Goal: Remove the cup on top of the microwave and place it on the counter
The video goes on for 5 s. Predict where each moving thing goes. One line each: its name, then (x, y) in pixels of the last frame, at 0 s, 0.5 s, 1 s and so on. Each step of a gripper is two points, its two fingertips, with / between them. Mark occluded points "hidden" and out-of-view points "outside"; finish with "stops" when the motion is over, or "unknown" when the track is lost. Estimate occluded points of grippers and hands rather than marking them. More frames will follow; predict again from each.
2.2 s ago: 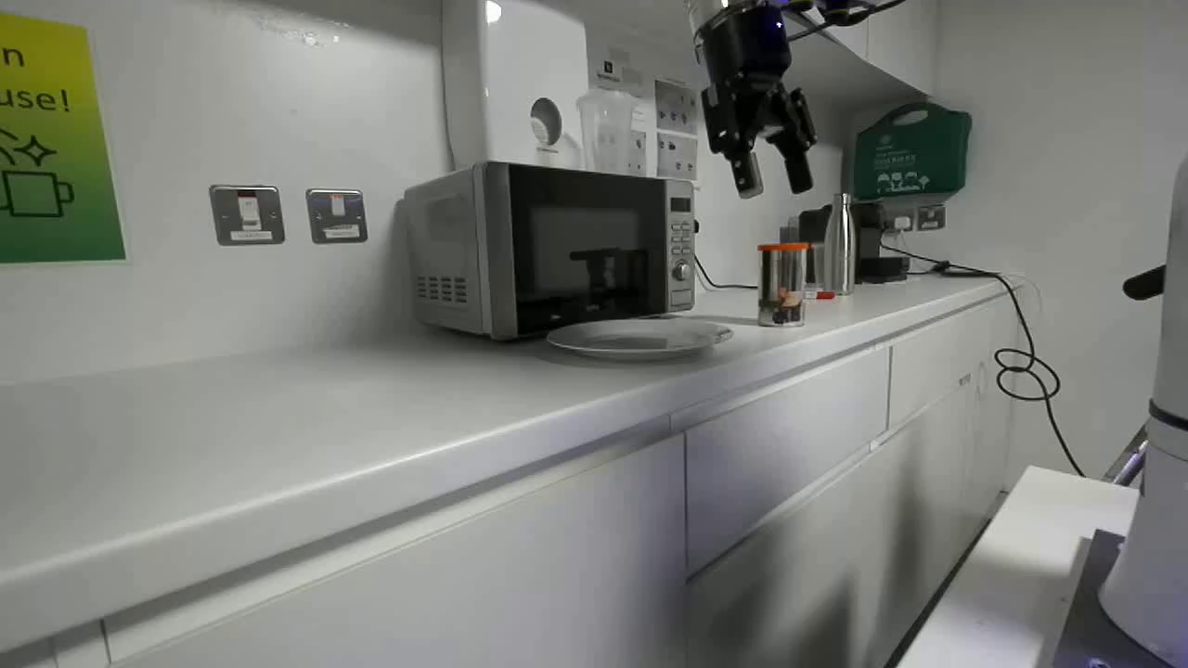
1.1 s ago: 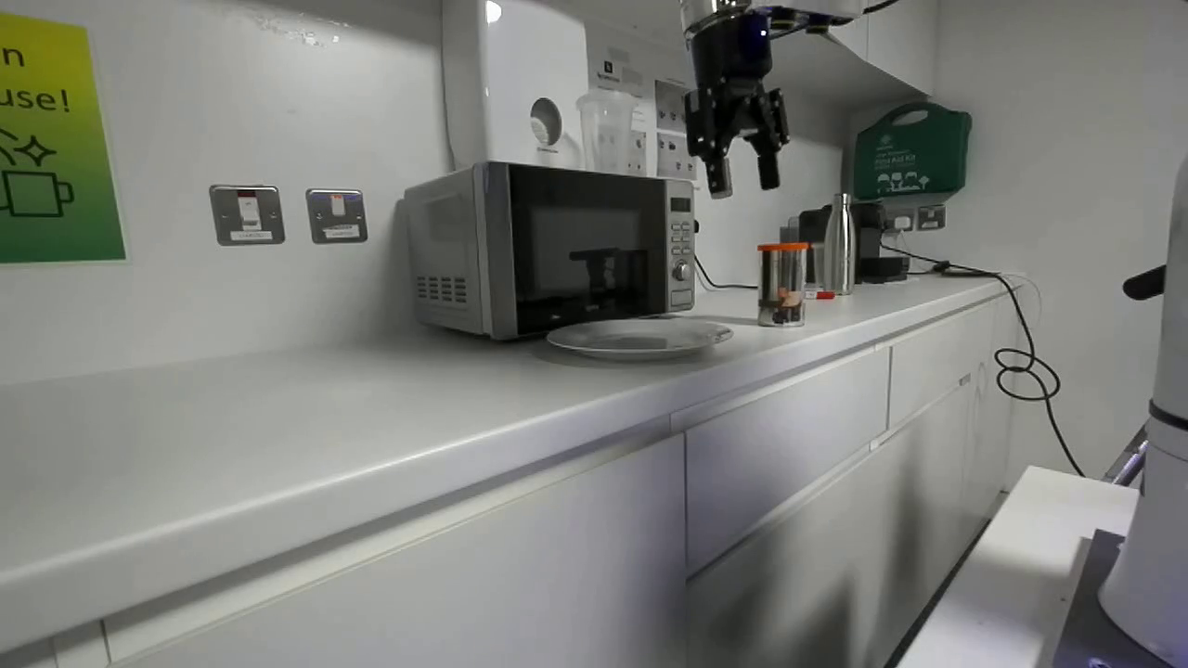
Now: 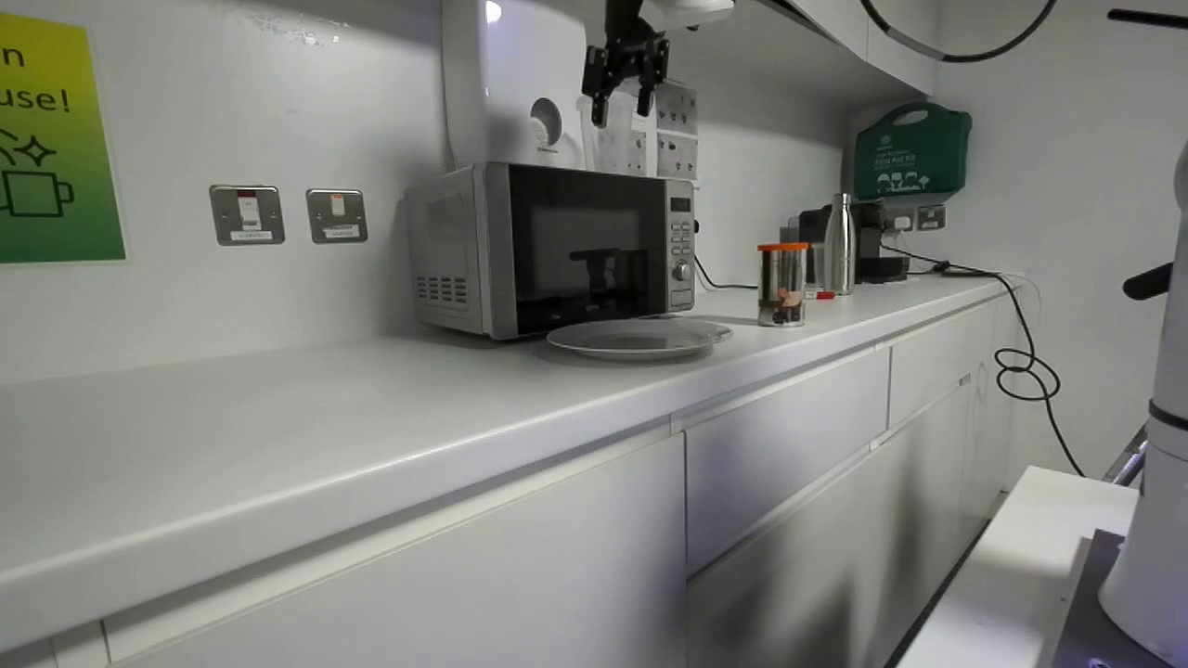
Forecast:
clear plastic cup: (607, 132) (607, 132) (607, 132) (607, 132) (607, 132) (609, 132) (614, 131) (623, 125) (656, 105) (699, 99) (724, 126)
gripper: (641, 115)/(601, 127) (626, 101)/(587, 114) (629, 85)/(591, 99) (621, 87)/(585, 102) (612, 101)/(577, 116) (608, 119)/(582, 130) (603, 129)/(597, 132) (604, 129)/(603, 130) (634, 107)/(632, 108) (686, 87)/(684, 88) (696, 129)/(694, 129)

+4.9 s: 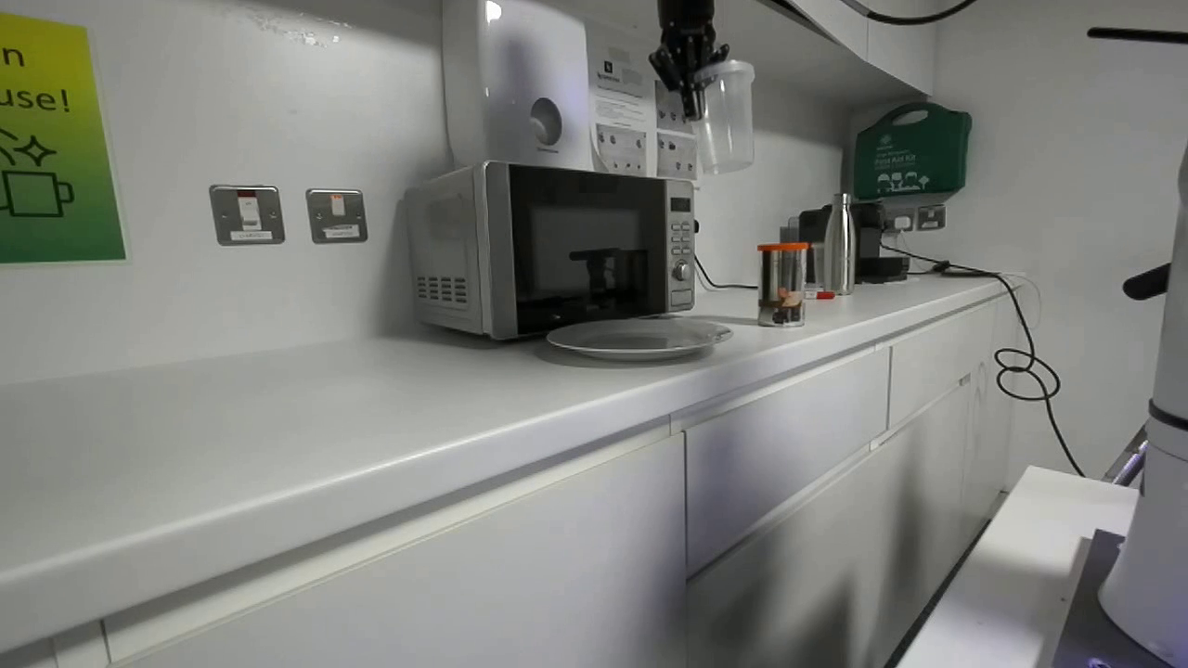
clear plastic cup: (724, 117) (725, 183) (732, 229) (734, 254) (733, 269) (732, 284) stops
gripper: (697, 120)/(696, 120) (699, 188)/(697, 189) (710, 233)/(708, 233) (709, 256)/(706, 256) (712, 273)/(710, 273) (707, 281)/(705, 281) (704, 286)/(702, 286) (705, 286)/(703, 287) (711, 287)/(703, 290) (726, 274)/(692, 286) (724, 191)/(676, 202)

